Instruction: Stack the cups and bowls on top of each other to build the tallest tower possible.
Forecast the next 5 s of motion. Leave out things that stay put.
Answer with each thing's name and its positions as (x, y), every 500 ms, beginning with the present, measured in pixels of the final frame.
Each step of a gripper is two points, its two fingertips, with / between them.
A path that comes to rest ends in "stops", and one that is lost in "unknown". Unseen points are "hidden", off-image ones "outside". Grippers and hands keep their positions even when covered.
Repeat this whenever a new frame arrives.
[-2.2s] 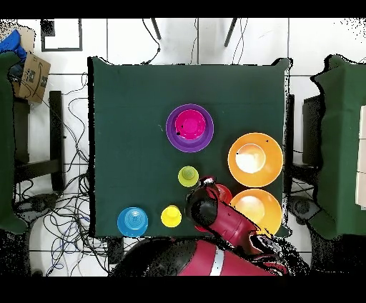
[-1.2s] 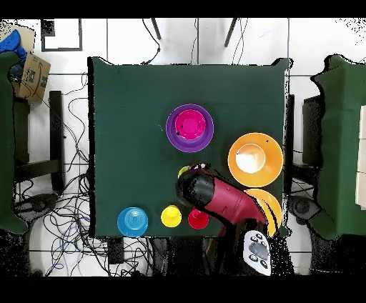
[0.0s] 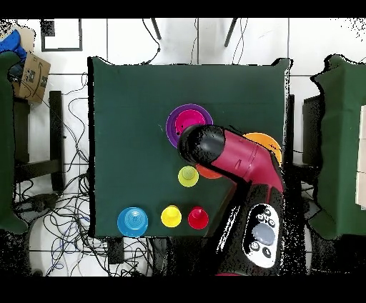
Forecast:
small red bowl: (210, 163) (211, 155) (206, 150) (202, 149) (199, 135) (195, 122) (195, 117) (197, 118) (196, 120) stops
gripper: (212, 142)/(212, 142) (212, 134)/(212, 134) (204, 131)/(204, 131) (198, 131)/(198, 131) (193, 116)/(193, 116) (189, 105)/(189, 105) (191, 97)/(191, 97) (193, 101)/(193, 101) (192, 105)/(192, 105) stops

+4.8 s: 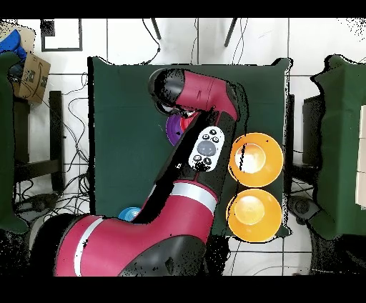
small red bowl: (196, 122) (195, 122) (192, 121) (185, 122) (186, 122) (191, 123) (196, 124) stops
gripper: (192, 107)/(192, 107) (190, 107)/(190, 107) (183, 107)/(183, 107) (176, 107)/(176, 107) (175, 108)/(175, 108) (183, 109)/(183, 109) (191, 109)/(191, 109) (191, 109)/(191, 109) (189, 107)/(192, 112) (187, 105)/(192, 115) (185, 104)/(190, 114)

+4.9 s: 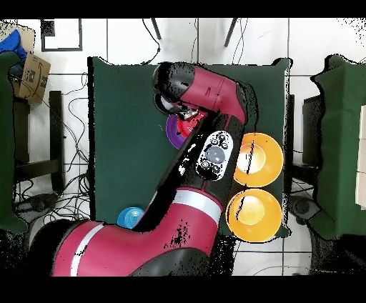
gripper: (185, 105)/(190, 116) (189, 97)/(195, 108) (233, 92)/(240, 104) (257, 88)/(264, 100) (247, 82)/(255, 93) (243, 84)/(251, 94) (245, 85)/(252, 96) (239, 100)/(246, 110) (235, 110)/(242, 120) (239, 112)/(245, 121) (237, 118)/(244, 127)

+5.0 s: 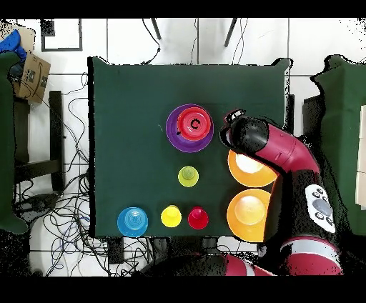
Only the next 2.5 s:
gripper: (237, 118)/(244, 127) (236, 119)/(242, 128) (234, 120)/(241, 128) (232, 128)/(238, 135) (234, 135)/(234, 135) (237, 134)/(237, 134)

